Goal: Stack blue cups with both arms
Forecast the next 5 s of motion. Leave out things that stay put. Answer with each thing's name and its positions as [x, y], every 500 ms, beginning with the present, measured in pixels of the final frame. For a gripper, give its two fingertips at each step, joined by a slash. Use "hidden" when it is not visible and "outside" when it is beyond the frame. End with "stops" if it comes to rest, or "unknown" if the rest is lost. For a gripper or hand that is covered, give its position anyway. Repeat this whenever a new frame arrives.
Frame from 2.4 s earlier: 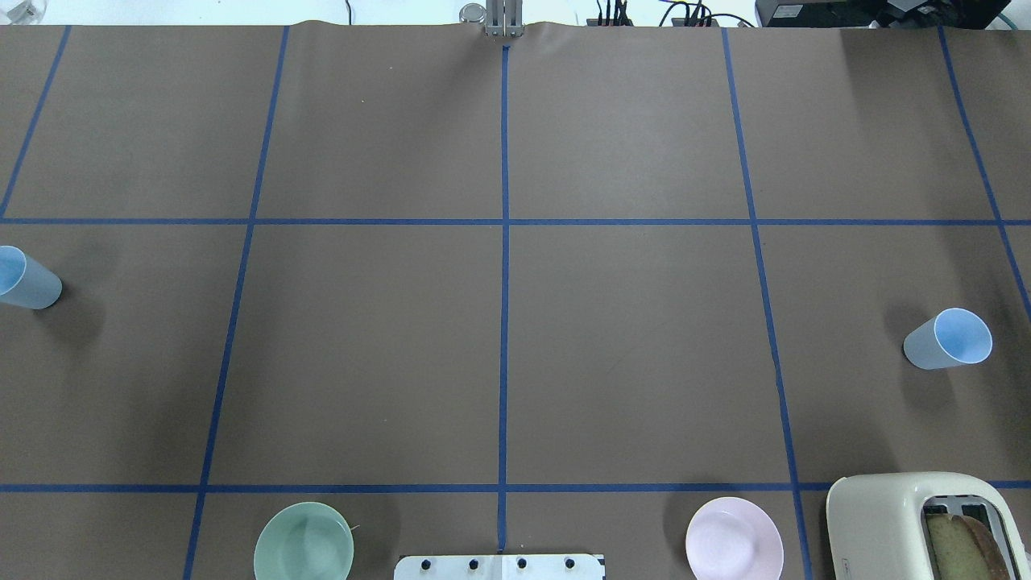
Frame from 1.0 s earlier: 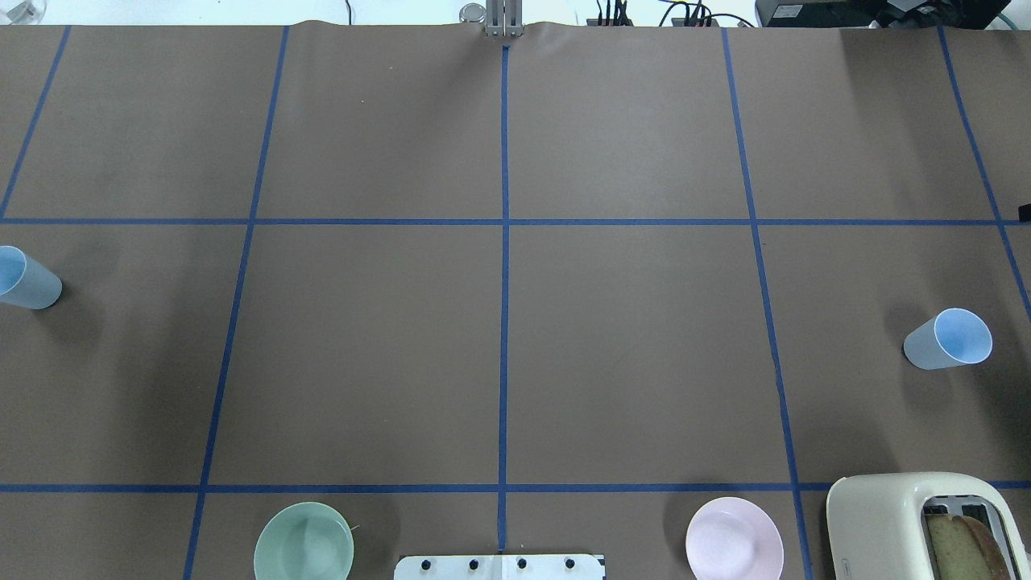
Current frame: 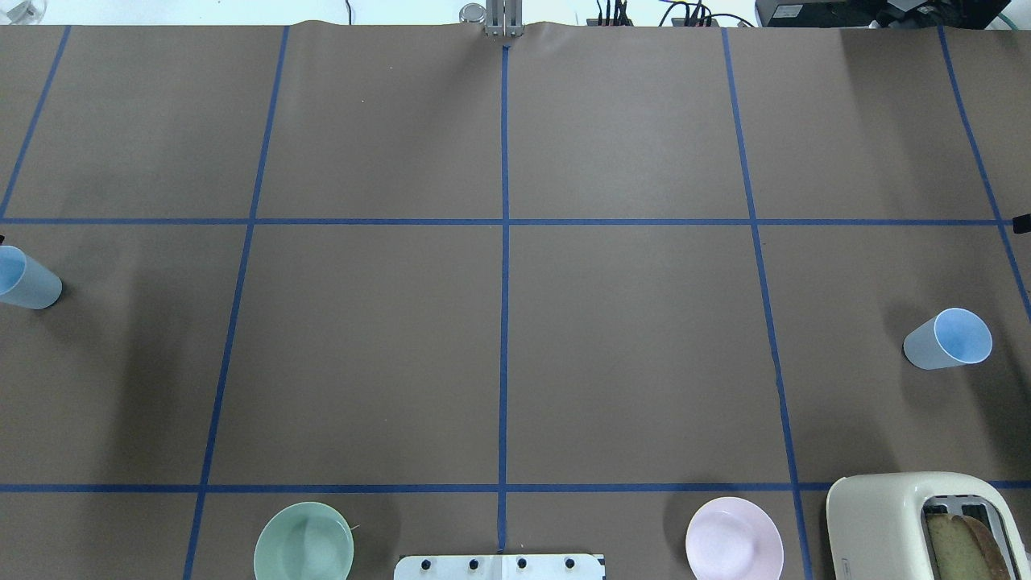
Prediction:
light blue cup: [24, 277] [24, 277] [26, 274] [48, 245] [70, 215] [111, 197] [182, 197] [253, 198] [304, 200] [315, 203] [350, 213]
robot's left gripper: outside outside outside/[4, 279] [4, 270]/[6, 270] [40, 224]/[42, 224] [87, 182]/[89, 183] [164, 175]/[165, 175] [246, 192]/[248, 192] [283, 205]/[284, 205] [292, 208]/[294, 208] [323, 216]/[325, 216]
robot's right gripper: [1016, 226]/outside [1016, 226]/outside [1014, 223]/outside [1011, 220]/outside [991, 235]/outside [978, 278]/[1027, 283] [986, 322]/outside [982, 336]/[1029, 339] [967, 339]/[1015, 339] [966, 346]/[1012, 346] [971, 347]/[982, 347]

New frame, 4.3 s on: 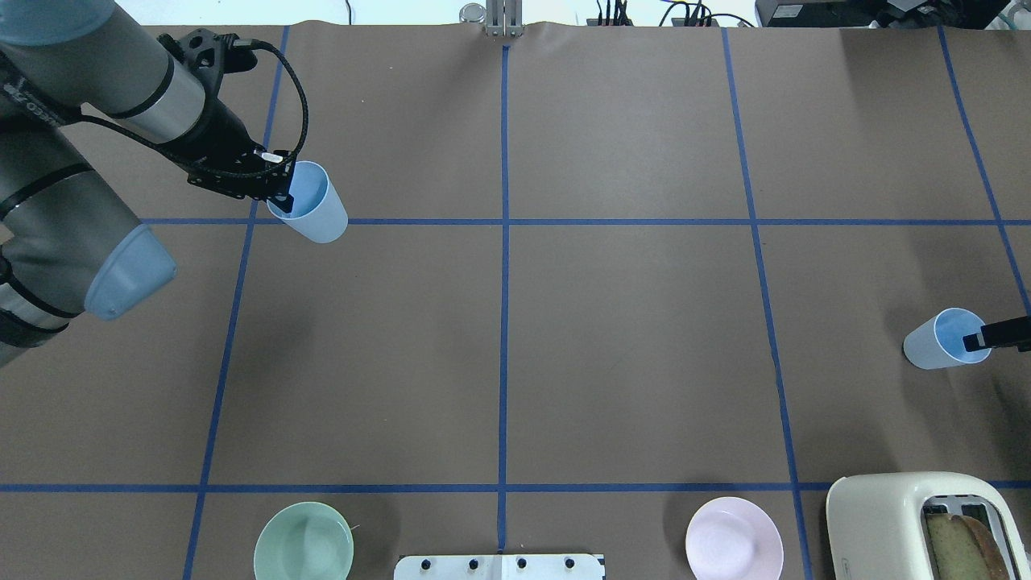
light blue cup: [308, 201] [333, 206] [397, 236] [465, 269] [499, 296] [507, 302] stops
light blue cup: [947, 338] [952, 343] [925, 290] [895, 231] [864, 176] [849, 154] [807, 134] [719, 127] [571, 198] [515, 252] [505, 278]
robot's left gripper: [289, 207]/[291, 207] [310, 211]/[311, 211] [374, 236]/[375, 236] [447, 272]/[448, 272] [480, 302]/[481, 302] [483, 307]/[485, 307] [466, 290]/[508, 287] [339, 219]/[397, 216] [167, 130]/[220, 134] [70, 80]/[123, 86] [57, 74]/[110, 79]
robot's right gripper: [966, 345]/[1014, 344] [968, 349]/[994, 348] [964, 329]/[966, 329] [919, 242]/[921, 242] [882, 174]/[884, 174] [871, 158]/[873, 158] [850, 132]/[852, 133] [742, 127]/[745, 128] [594, 203]/[597, 204] [535, 261]/[537, 262] [532, 284]/[534, 284]

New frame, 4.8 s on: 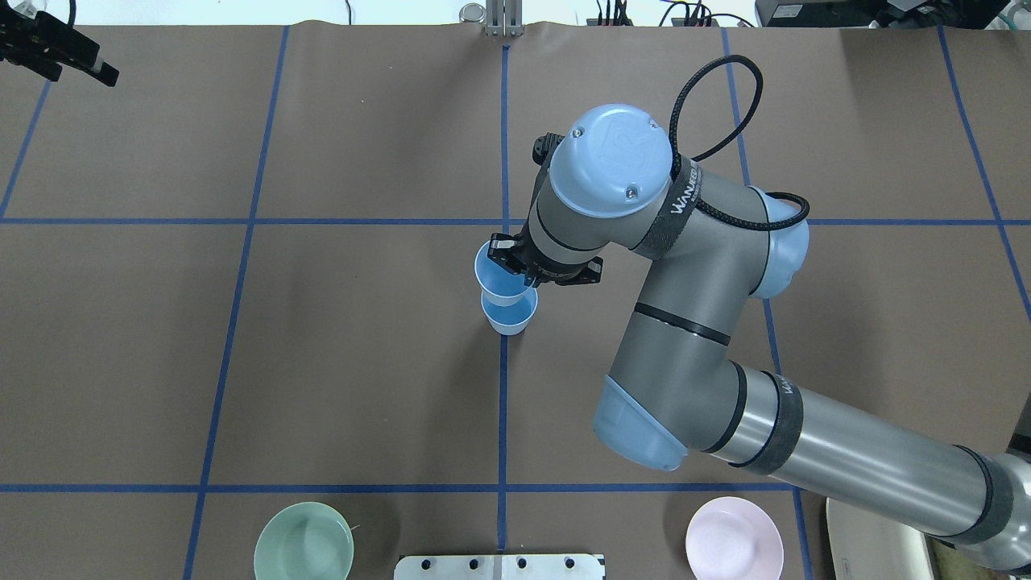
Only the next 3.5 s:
light blue cup: [504, 274] [506, 283] [508, 293] stops
robot's left gripper: [59, 74]/[112, 80] [56, 74]/[109, 79] [56, 75]/[109, 80] [50, 77]/[103, 83] outside/[14, 92] outside outside outside
robot's right gripper: [531, 277]/[533, 277] [533, 288]/[535, 289] [535, 289]/[539, 290] [550, 240]/[591, 244] [730, 142]/[796, 140] [949, 124]/[1013, 122] outside outside

